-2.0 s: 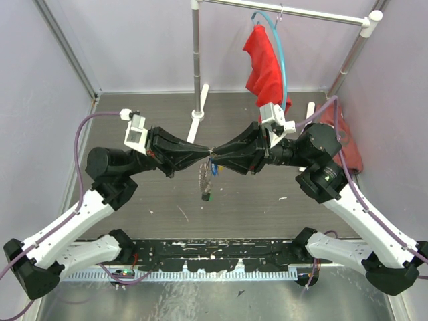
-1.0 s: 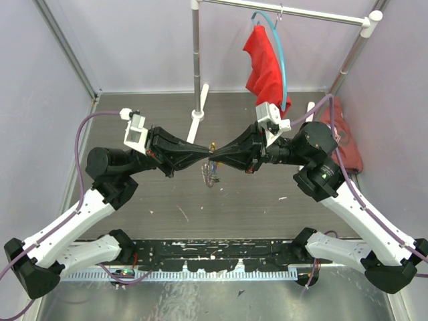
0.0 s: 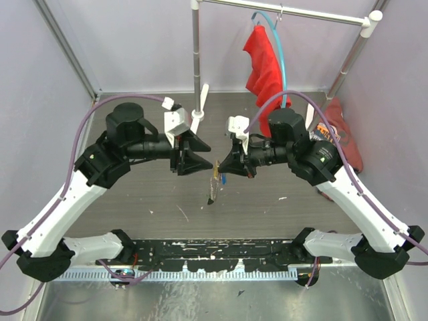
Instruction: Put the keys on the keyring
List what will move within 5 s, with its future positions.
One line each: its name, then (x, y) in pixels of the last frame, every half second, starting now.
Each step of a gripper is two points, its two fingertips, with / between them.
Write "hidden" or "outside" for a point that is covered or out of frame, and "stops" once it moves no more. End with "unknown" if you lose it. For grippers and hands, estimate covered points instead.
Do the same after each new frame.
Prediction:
large keyring with colored keys: (215, 182) (220, 177) (222, 190) (219, 189) (222, 189) (223, 188) (219, 181) (218, 176) (213, 177) stops
robot's left gripper: (211, 151)/(213, 166) (216, 165)/(217, 177) (215, 165)/(218, 177) (222, 171)/(223, 178) (223, 176)/(223, 176) (224, 172)/(224, 172) (219, 169)/(219, 169) (214, 163)/(214, 163) (211, 159)/(211, 159) stops
robot's right gripper: (219, 169)/(219, 169) (222, 168)/(222, 168) (223, 176)/(223, 176) (223, 177)/(223, 177) (224, 177)/(224, 177) (225, 175)/(225, 174) (222, 168)/(224, 158) (224, 162)/(230, 146) (219, 153)/(223, 143) (215, 156)/(218, 150) (215, 157)/(217, 154)

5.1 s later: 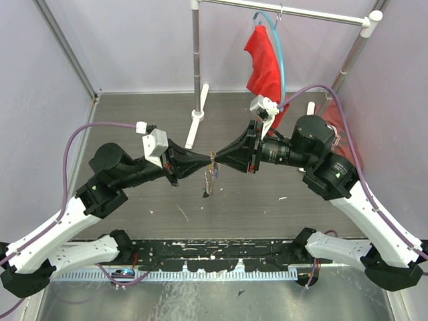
large keyring with colored keys: (211, 175) (210, 177) (211, 176) (213, 177) (212, 178) (212, 177) (213, 177) (216, 179) (225, 183) (225, 186) (227, 188)
robot's left gripper: (211, 159)/(211, 159) (211, 159)/(211, 159) (211, 159)/(211, 159) (211, 159)/(211, 159) (211, 159)/(211, 159) (212, 160)/(212, 160) (212, 160)/(212, 160) (212, 154)/(214, 165) (216, 157)/(219, 174) (223, 165)/(224, 175) (227, 171)/(227, 177)
robot's right gripper: (215, 158)/(216, 154) (216, 158)/(216, 157) (216, 158)/(216, 158) (216, 159)/(217, 158) (215, 164)/(218, 154) (215, 167)/(216, 160) (215, 164)/(215, 163) (218, 165)/(218, 165) (227, 169)/(227, 169) (230, 173)/(230, 173) (230, 174)/(230, 174)

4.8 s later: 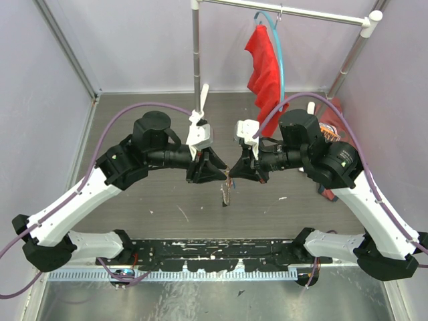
large keyring with colored keys: (227, 187) (227, 189) (226, 189) (225, 188) (225, 189) (221, 182) (211, 169) (208, 163) (211, 166) stops
robot's left gripper: (227, 169)/(227, 177) (226, 172)/(227, 176) (227, 171)/(227, 176) (227, 171)/(227, 176) (227, 174)/(227, 174) (222, 167)/(222, 167) (211, 159)/(211, 159) (208, 142)/(208, 142) stops
robot's right gripper: (230, 174)/(230, 173) (229, 174)/(229, 174) (229, 174)/(229, 173) (228, 174)/(228, 174) (229, 174)/(229, 174) (228, 171)/(230, 159) (233, 143)/(236, 137) (232, 145)/(234, 138) (220, 144)/(221, 138) (213, 146)/(214, 143) (214, 145)/(214, 144)

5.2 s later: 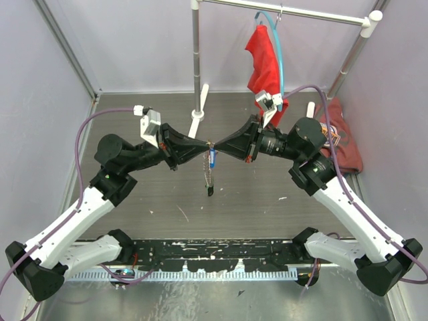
large keyring with colored keys: (209, 166) (208, 164) (209, 159) (209, 161) (212, 166) (215, 167) (213, 167) (216, 167) (217, 172) (219, 177) (221, 181)
robot's left gripper: (209, 145)/(209, 145) (209, 145)/(209, 145) (209, 145)/(209, 145) (209, 144)/(209, 144) (213, 146)/(213, 146) (216, 149)/(216, 149) (216, 149)/(216, 149) (216, 146)/(216, 150) (214, 150)/(214, 158) (219, 162)/(219, 171) (218, 160)/(219, 169)
robot's right gripper: (215, 145)/(215, 145) (217, 146)/(217, 146) (215, 149)/(215, 148) (216, 148)/(219, 143) (221, 151)/(222, 144) (219, 152)/(219, 147) (218, 151)/(218, 151) (220, 153)/(220, 153) (222, 160)/(222, 160) (223, 165)/(223, 165) (224, 170)/(224, 170)

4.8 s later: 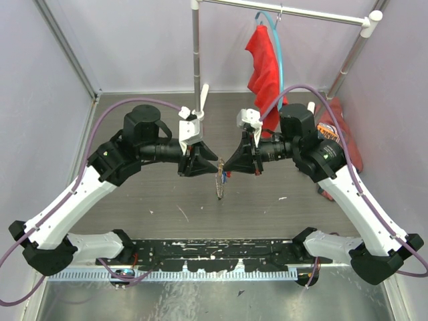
robot's left gripper: (218, 160)/(219, 170) (222, 164)/(222, 172) (223, 169)/(223, 169) (219, 167)/(219, 167) (219, 156)/(219, 156) (220, 155)/(220, 155) stops
robot's right gripper: (224, 168)/(224, 168) (224, 171)/(224, 171) (224, 171)/(224, 171) (231, 165)/(232, 154) (230, 163)/(233, 151) (228, 171)/(232, 154) (224, 170)/(225, 161) (221, 169)/(224, 158) (221, 162)/(222, 160) (224, 160)/(225, 159) (227, 160)/(227, 159)

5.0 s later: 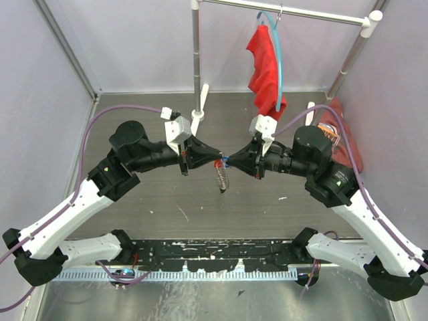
large keyring with colored keys: (221, 173) (219, 171) (221, 174) (220, 173) (216, 171) (202, 165) (196, 165) (207, 180) (222, 180) stops
robot's left gripper: (222, 154)/(222, 154) (222, 155)/(222, 155) (223, 157)/(223, 157) (223, 157)/(223, 157) (222, 152)/(222, 152) (208, 143)/(208, 143) (190, 149)/(190, 149) (208, 166)/(208, 166) (229, 166)/(233, 169) (197, 138)/(215, 145) (131, 141)/(155, 140)
robot's right gripper: (227, 160)/(227, 159) (229, 159)/(230, 158) (229, 157)/(230, 155) (228, 157)/(229, 155) (231, 157)/(237, 145) (243, 145)/(266, 126) (247, 141)/(272, 125) (250, 140)/(276, 126) (253, 138)/(280, 126) (271, 127)/(301, 126) (277, 139)/(308, 133)

